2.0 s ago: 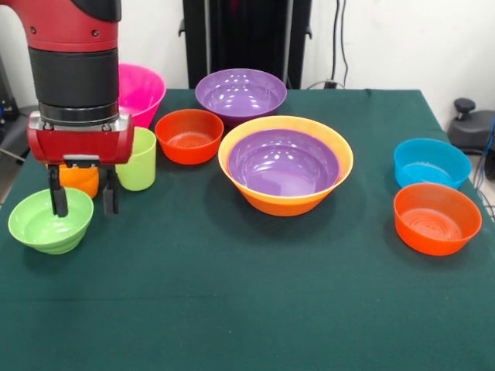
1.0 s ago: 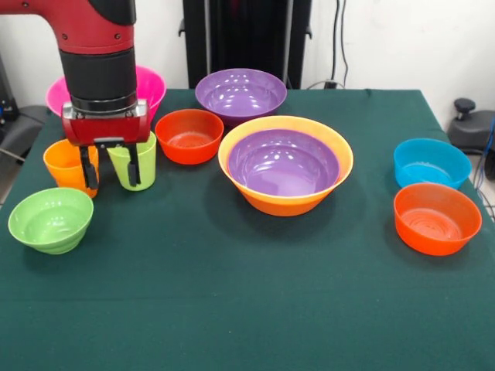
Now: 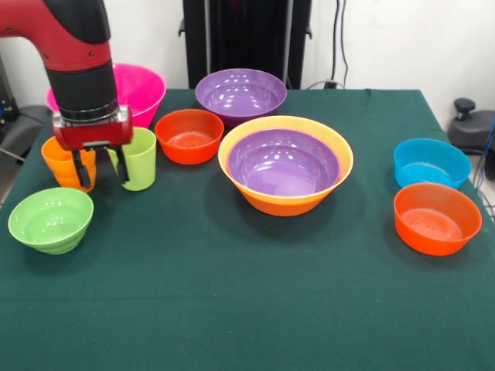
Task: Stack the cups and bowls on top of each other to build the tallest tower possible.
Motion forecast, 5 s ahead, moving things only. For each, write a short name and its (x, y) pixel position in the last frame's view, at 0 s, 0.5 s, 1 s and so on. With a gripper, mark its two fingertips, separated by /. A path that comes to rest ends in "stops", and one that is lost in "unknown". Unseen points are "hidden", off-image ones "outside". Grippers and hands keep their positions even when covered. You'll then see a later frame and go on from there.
small green bowl: (51, 220) (51, 220) (51, 220) (51, 220) (51, 220) (51, 220) (56, 219) (60, 218) (47, 221) (21, 225) (26, 218)
gripper: (123, 182)/(96, 185) (153, 193)/(125, 198) (167, 193)/(138, 198) (146, 188)/(116, 192) (131, 191)/(100, 194) (126, 194)/(96, 197) (126, 212)/(97, 217) (117, 225)/(89, 231) (96, 225)/(72, 231) (60, 221)/(60, 221) (65, 217)/(65, 217)

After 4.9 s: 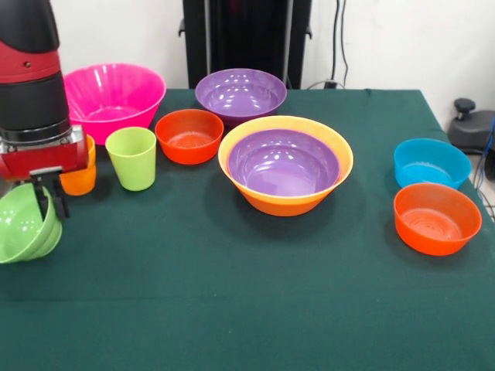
small green bowl: (22, 223) (41, 196) (117, 155) (190, 113) (191, 93) (193, 97) (230, 97) (256, 97) (243, 97) (231, 96) (249, 101)
gripper: (62, 220)/(62, 220) (89, 191)/(89, 191) (171, 148)/(171, 148) (249, 111)/(249, 111) (234, 91)/(234, 91) (232, 101)/(232, 101) (266, 100)/(266, 100) (294, 100)/(294, 100) (281, 101)/(281, 101) (270, 101)/(270, 101) (289, 105)/(289, 105)

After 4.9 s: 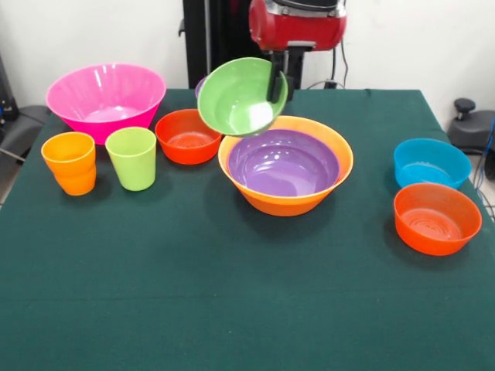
small green bowl: (242, 97) (276, 117) (294, 168) (290, 174) (285, 175) stops
gripper: (284, 104)/(284, 104) (321, 119)/(308, 119) (307, 121)/(276, 121) (292, 122)/(261, 121) (291, 122)/(260, 121) (234, 111)/(198, 108) (177, 100)/(141, 96) (207, 97)/(174, 96) (184, 100)/(154, 100) (140, 51)/(112, 51) (156, 36)/(128, 36)

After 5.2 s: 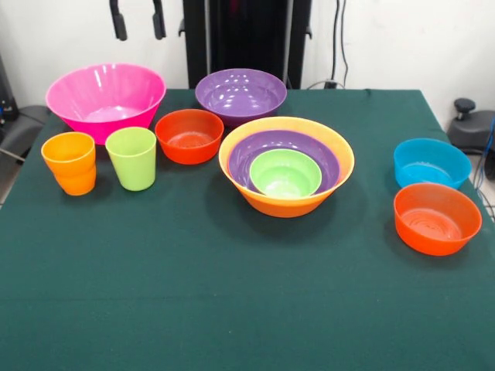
gripper: (159, 39)/(131, 39) (165, 53)/(138, 55) (166, 60)/(140, 63) (178, 67)/(151, 71) (205, 86)/(179, 91) (202, 101)/(175, 107) (148, 69)/(117, 71) (139, 56)/(107, 55) (155, 84)/(126, 84) (157, 96)/(129, 96) (160, 99)/(132, 100)

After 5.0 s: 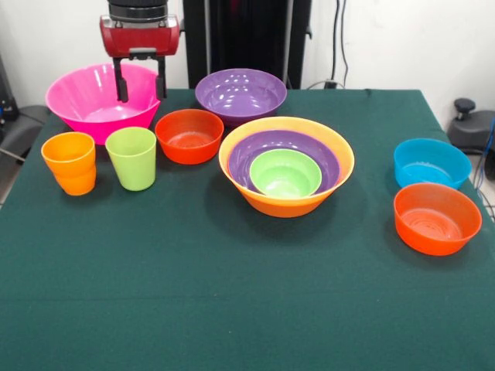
gripper: (160, 99)/(132, 100) (158, 98)/(130, 99) (162, 104)/(135, 105) (167, 107)/(140, 109) (168, 114)/(142, 116) (165, 116)/(140, 117) (164, 115)/(138, 117) (137, 92)/(110, 91) (132, 84)/(105, 82) (148, 84)/(126, 76) (117, 77)/(98, 67)

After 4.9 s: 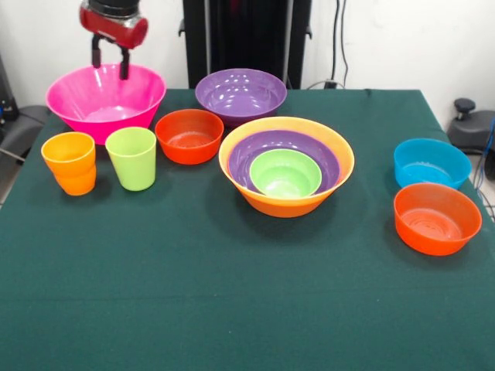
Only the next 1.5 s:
gripper: (122, 77)/(102, 68) (115, 77)/(96, 67) (117, 77)/(98, 67) (130, 88)/(112, 79)

